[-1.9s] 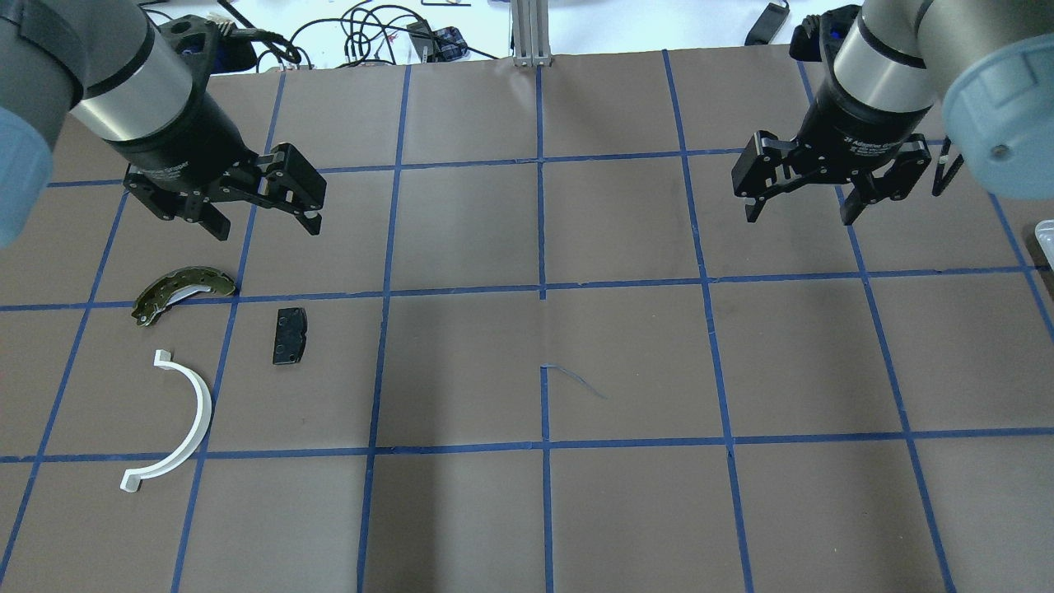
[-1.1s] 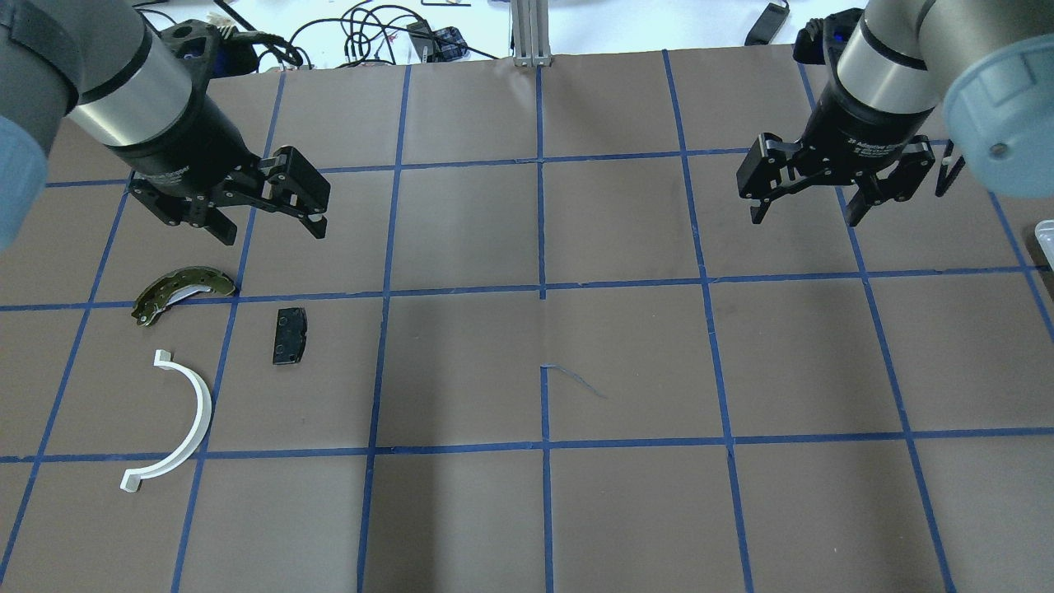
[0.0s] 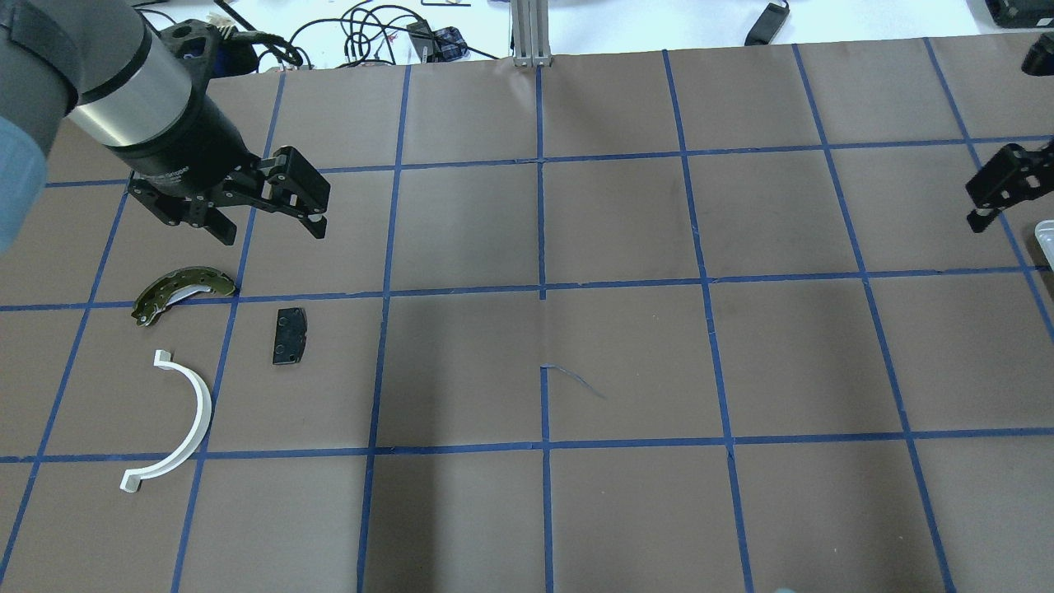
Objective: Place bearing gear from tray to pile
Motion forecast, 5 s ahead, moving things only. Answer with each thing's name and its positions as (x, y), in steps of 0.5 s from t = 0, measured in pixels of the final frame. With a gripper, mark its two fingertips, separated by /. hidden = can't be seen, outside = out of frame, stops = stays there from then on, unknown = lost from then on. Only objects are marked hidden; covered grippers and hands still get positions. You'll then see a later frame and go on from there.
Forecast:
robot's right gripper: (971, 223)/outside outside outside outside outside outside outside outside outside outside outside

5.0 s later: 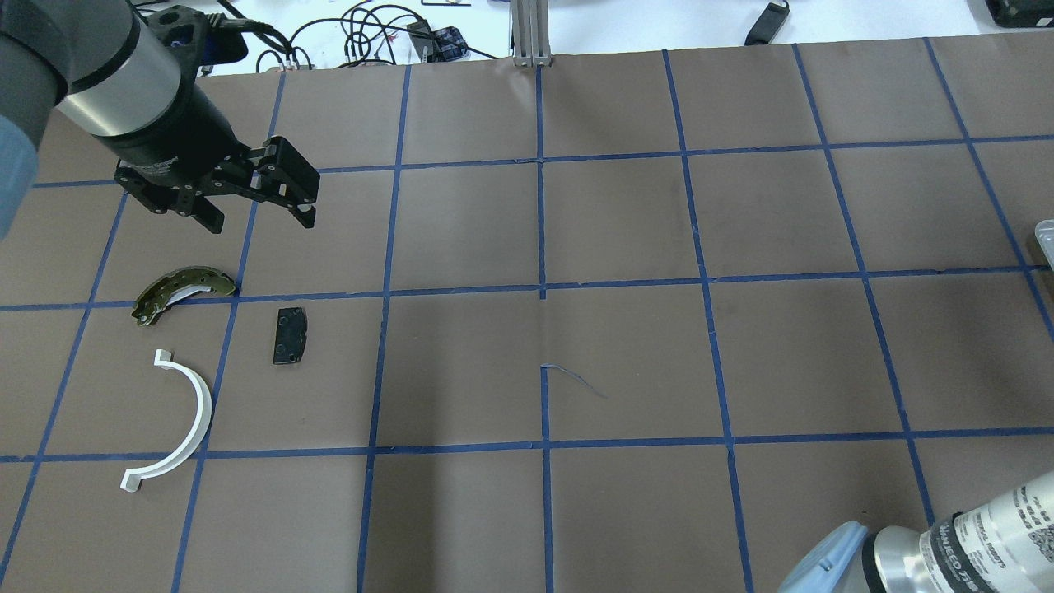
small black bearing gear: hidden hidden hidden hidden (633, 234) (592, 270) (550, 305) (524, 328) stops
robot's left gripper: (226, 227)/(310, 221) (226, 227)/(310, 221) (226, 227)/(309, 222) (226, 227)/(310, 222) (225, 228)/(309, 222) (225, 229)/(309, 224) (226, 230)/(310, 225) (239, 233)/(320, 227) (344, 265)/(412, 258) (439, 315)/(498, 308) (481, 318)/(538, 311)
robot's right gripper: outside outside (954, 197)/(966, 192) (771, 194)/(783, 189) (618, 231)/(630, 227) (542, 290)/(554, 286) (519, 318)/(533, 313) (535, 290)/(586, 269) (659, 251)/(711, 227) (826, 244)/(870, 210) (995, 268)/(1020, 222)

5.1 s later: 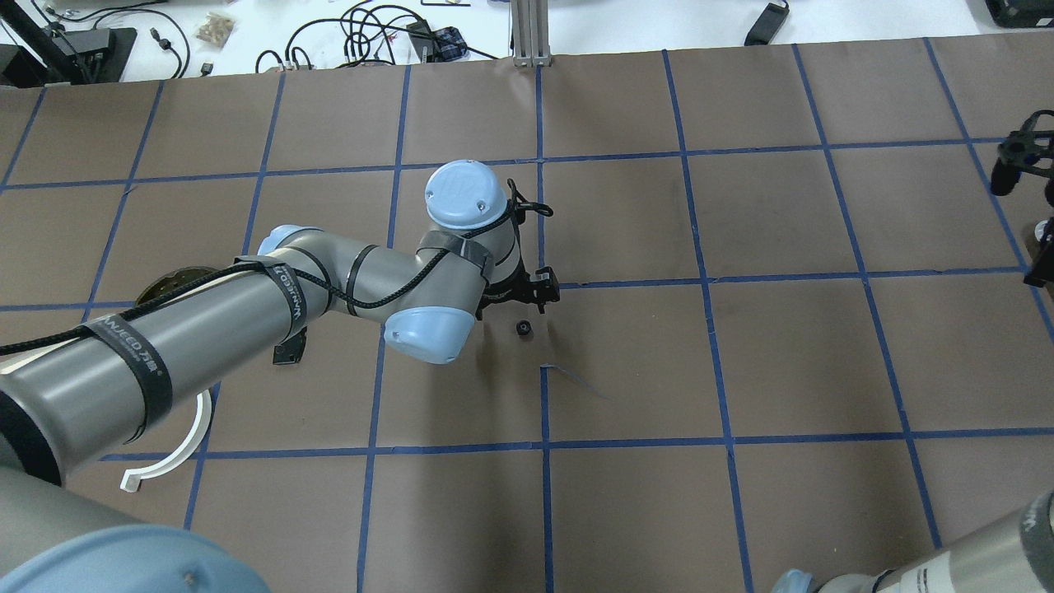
small black bearing gear: (524, 328) (524, 328) (524, 328) (523, 325) (501, 311) (425, 297) (311, 319) (248, 346) (247, 358) (245, 369) (245, 369)
robot's left gripper: (482, 315)/(539, 308) (489, 318)/(545, 312) (495, 324)/(550, 320) (510, 326)/(535, 324) (504, 312)/(519, 310) (425, 291)/(440, 291) (299, 319)/(314, 323) (235, 350)/(249, 353) (237, 362)/(255, 365) (209, 337)/(261, 349) (188, 290)/(247, 300)
robot's right gripper: (1033, 279)/(1052, 231) outside outside outside outside outside outside outside outside outside outside

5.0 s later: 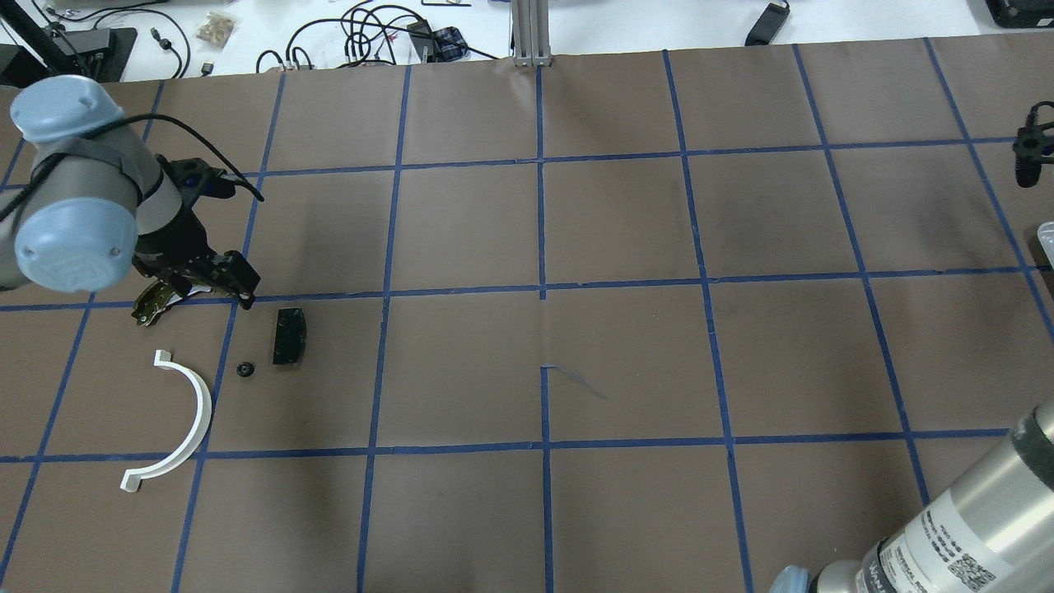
small black bearing gear: hidden hidden (839, 208) (699, 244) (600, 286) (537, 312) (524, 318) stops
robot's left gripper: (190, 294)/(248, 304) (190, 218)/(260, 222) (214, 195)/(297, 189) (234, 201)/(321, 193) (237, 210)/(323, 203) (238, 211)/(324, 204) (237, 211)/(323, 204) (244, 214)/(329, 206) (321, 234)/(395, 227) (435, 282)/(498, 273) (481, 317)/(540, 312)
robot's right gripper: outside (972, 214)/(974, 200) (838, 216)/(844, 204) (695, 253)/(706, 242) (591, 298)/(607, 290) (526, 316)/(543, 311) (516, 320)/(533, 315) (503, 312)/(548, 298) (581, 241)/(643, 232) (714, 217)/(791, 216) (772, 209)/(860, 208)

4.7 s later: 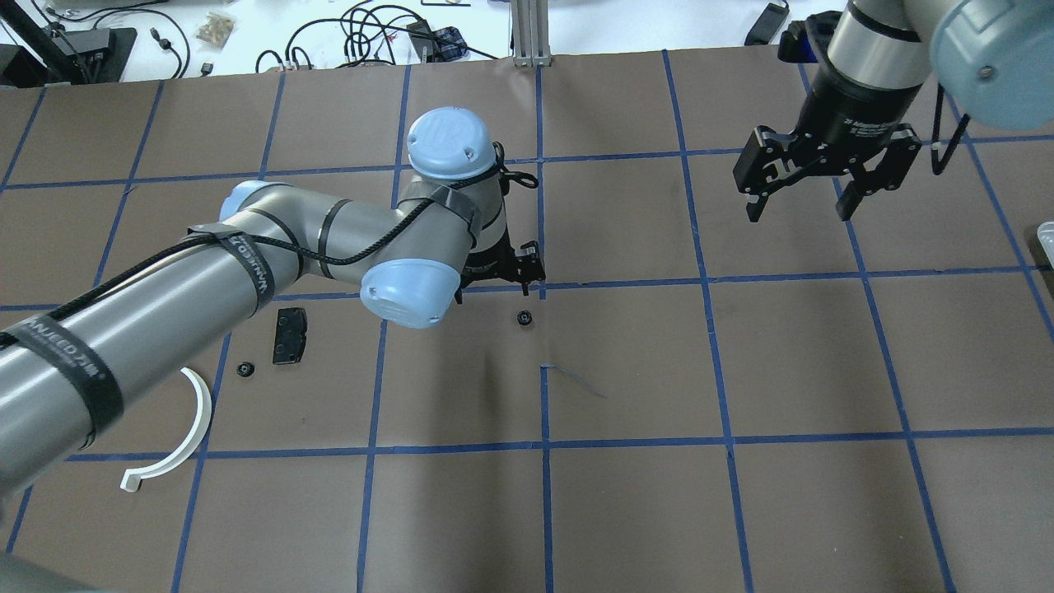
small black bearing gear: (524, 318) (524, 318) (524, 318) (522, 312) (490, 287) (406, 276) (283, 297) (231, 327) (233, 336) (241, 339) (245, 341)
robot's left gripper: (461, 297)/(521, 289) (487, 326)/(545, 321) (506, 326)/(539, 323) (518, 318)/(532, 317) (491, 289)/(506, 287) (405, 279)/(421, 278) (283, 301)/(298, 302) (221, 340)/(236, 340) (230, 346)/(243, 346) (236, 343)/(250, 344) (235, 343)/(255, 344)
robot's right gripper: (752, 216)/(835, 216) (775, 201)/(866, 201) (752, 200)/(843, 204) (747, 201)/(837, 205) (751, 203)/(841, 207) (762, 202)/(854, 206) stops

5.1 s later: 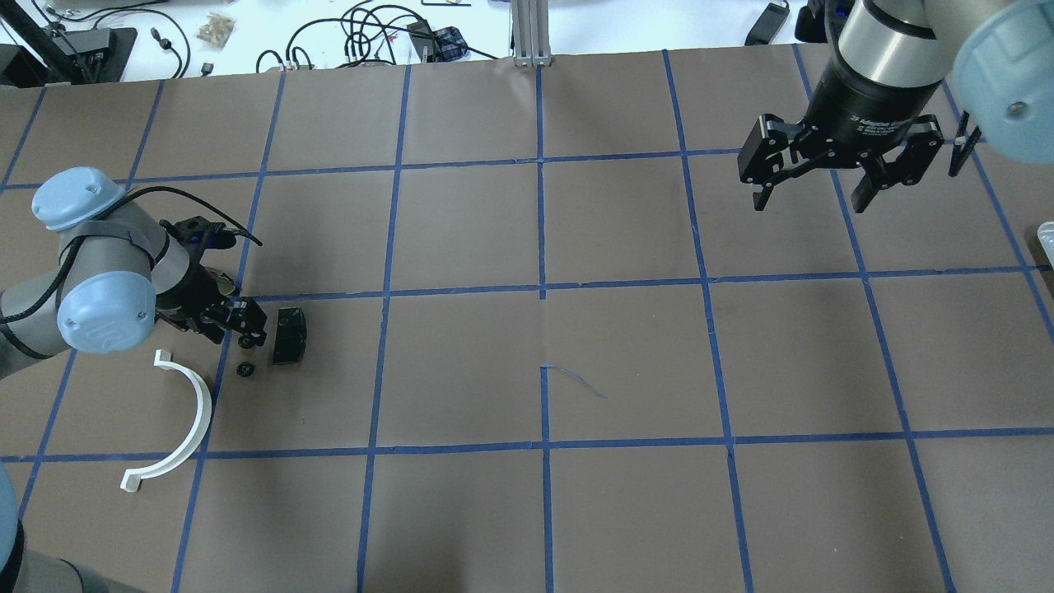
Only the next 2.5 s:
robot's left gripper: (229, 340)/(258, 341) (207, 299)/(256, 301) (189, 248)/(252, 245) (201, 234)/(278, 226) (233, 211)/(309, 206) (247, 193)/(330, 193)

